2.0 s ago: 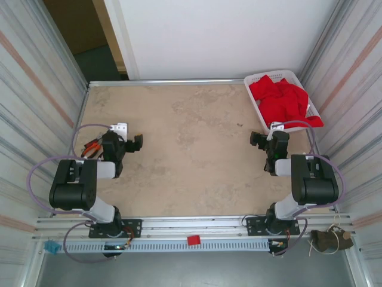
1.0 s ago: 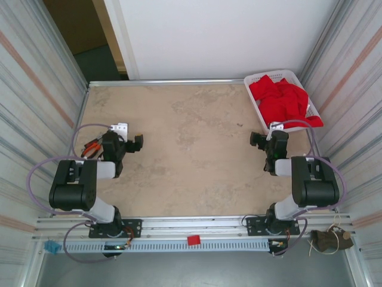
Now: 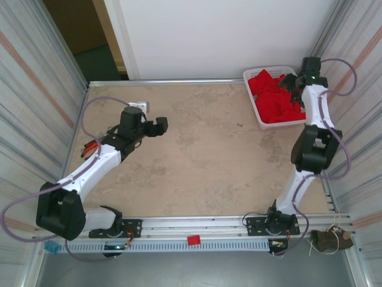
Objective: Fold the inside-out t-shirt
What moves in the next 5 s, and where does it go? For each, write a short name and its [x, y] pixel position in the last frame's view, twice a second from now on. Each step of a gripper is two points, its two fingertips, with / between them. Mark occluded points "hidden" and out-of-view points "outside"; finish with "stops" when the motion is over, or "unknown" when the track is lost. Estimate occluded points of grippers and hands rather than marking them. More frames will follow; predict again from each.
red t-shirt: [278, 99] [278, 99] [277, 97] [211, 98] [185, 129] [187, 148] [187, 146] [186, 141] [183, 116] [186, 117] [189, 121]
robot's left gripper: [144, 121]/[164, 121] [155, 128]/[174, 127] [156, 123]/[175, 122] [147, 112]/[168, 111] [140, 114]/[161, 112] [143, 136]/[163, 133] [142, 166]/[162, 162] [158, 152]/[163, 152] [138, 100]/[138, 100] [140, 98]/[140, 98] [135, 114]/[143, 107]
robot's right gripper: [284, 86]/[299, 99] [279, 95]/[290, 102] [279, 70]/[279, 70] [240, 16]/[240, 16] [204, 79]/[207, 80] [206, 132]/[217, 133] [189, 166]/[202, 163] [195, 149]/[195, 149] [229, 80]/[229, 80] [233, 75]/[233, 75] [211, 74]/[220, 79]

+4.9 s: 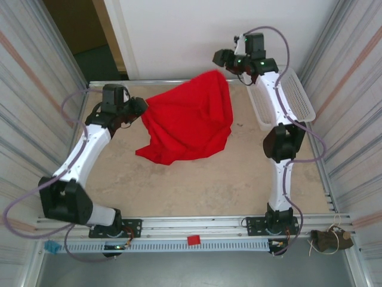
red t-shirt: [189, 120] [186, 125] [185, 128] [184, 127] [183, 124] [186, 130] [189, 136] [197, 126] [197, 127] [195, 132] [195, 132]
robot's left gripper: [142, 108]/[145, 105] [139, 140]/[151, 133] [150, 139]/[165, 142] [155, 144]/[155, 144] [160, 89]/[160, 89] [174, 85]/[175, 85] [162, 100]/[162, 100] [151, 117]/[151, 117] [143, 154]/[148, 150] [150, 152]/[165, 155] [172, 160]/[182, 165]
robot's right gripper: [214, 59]/[222, 63] [195, 130]/[205, 130] [197, 142]/[208, 144] [206, 139]/[217, 141] [192, 143]/[206, 145] [185, 139]/[200, 140] [214, 142]/[228, 148] [217, 115]/[217, 115] [212, 114]/[226, 119] [224, 144]/[238, 148] [226, 143]/[239, 147]

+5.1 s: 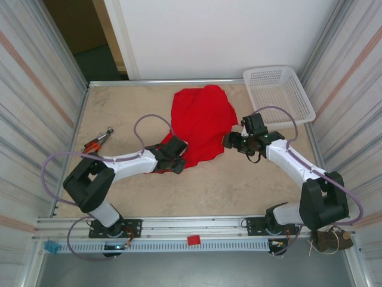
red t-shirt: [195, 132] [195, 132] [199, 124] [199, 124] [199, 124] [213, 106] [239, 131] [237, 131] [235, 130] [235, 130] [226, 117]
robot's left gripper: [173, 161]/[181, 165] [177, 164]/[177, 164] [173, 126]/[174, 126] [170, 126]/[170, 126] [167, 120]/[167, 120] [128, 77]/[128, 77] [163, 125]/[172, 124] [187, 149]/[202, 152] [187, 141]/[203, 144] [203, 136]/[209, 138] [163, 60]/[163, 60]
robot's right gripper: [225, 143]/[239, 147] [224, 145]/[237, 150] [214, 153]/[226, 155] [210, 161]/[220, 161] [210, 152]/[210, 152] [246, 79]/[246, 79] [243, 93]/[243, 93] [225, 95]/[225, 95] [227, 94]/[227, 94] [229, 95]/[229, 95] [271, 53]/[271, 53]

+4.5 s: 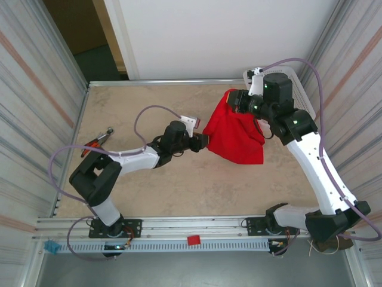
red t-shirt: [235, 130] [226, 117] [217, 105] [208, 82] [200, 59] [198, 94] [196, 128] [196, 135] [196, 135] [183, 128] [173, 123]
robot's left gripper: [203, 136]/[208, 138] [162, 58]/[162, 58] [131, 45]/[131, 45] [140, 34]/[140, 34] [127, 46]/[127, 46] [129, 165]/[134, 162] [135, 149]/[149, 144] [165, 98]/[177, 96] [175, 104]/[175, 104] [156, 89]/[156, 89] [119, 102]/[128, 94]
robot's right gripper: [229, 95]/[229, 95] [271, 53]/[271, 53] [279, 45]/[279, 45] [243, 27]/[243, 27] [245, 30]/[245, 30] [222, 172]/[222, 172] [218, 164]/[228, 166] [225, 142]/[237, 146] [222, 146]/[233, 150] [221, 149]/[232, 154] [219, 150]/[230, 155]

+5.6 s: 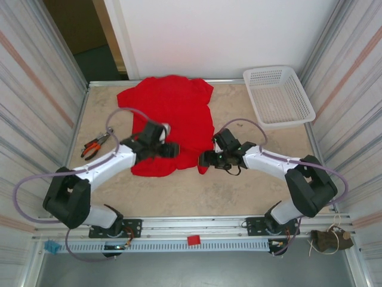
red t-shirt: [171, 123] [172, 122] [174, 124] [178, 134] [178, 135] [178, 135] [180, 135] [182, 135] [185, 135] [185, 135] [191, 139]
robot's left gripper: [162, 148]/[176, 149] [167, 161]/[180, 164] [173, 155]/[173, 155] [166, 169]/[178, 172] [191, 164]/[202, 174] [206, 171]/[216, 183] [204, 169]/[205, 169] [205, 152]/[206, 152] [207, 143]/[207, 143] [205, 140]/[205, 140] [205, 139]/[205, 139]
robot's right gripper: [201, 162]/[214, 164] [202, 168]/[212, 169] [222, 159]/[222, 159] [234, 172]/[234, 172] [231, 159]/[231, 159] [231, 160]/[231, 160] [234, 159]/[234, 159] [232, 158]/[238, 159] [205, 180]/[205, 180] [185, 184]/[185, 184] [195, 158]/[195, 158]

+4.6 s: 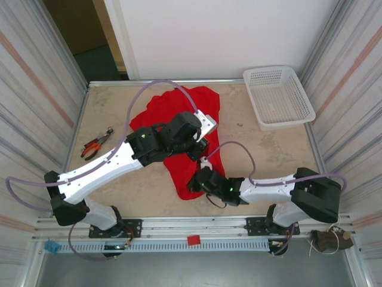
red t-shirt: [185, 135] [192, 140] [192, 137] [189, 132] [187, 129] [185, 126] [187, 126] [191, 116] [196, 117] [195, 128] [193, 127]
robot's left gripper: [205, 140]/[205, 140] [207, 136]/[207, 136] [214, 126]/[214, 126] [218, 125]/[218, 125] [226, 107]/[226, 107] [220, 101]/[220, 101] [202, 94]/[202, 94] [149, 102]/[149, 102] [147, 101]/[154, 99] [163, 100]/[180, 107] [185, 91]/[186, 91]
robot's right gripper: [187, 177]/[187, 177] [192, 154]/[192, 154] [183, 143]/[183, 143] [177, 125]/[185, 132] [175, 121]/[186, 130] [183, 126]/[192, 132] [188, 130]/[188, 130] [182, 110]/[182, 110] [182, 118]/[182, 118] [184, 128]/[184, 128] [183, 133]/[183, 133]

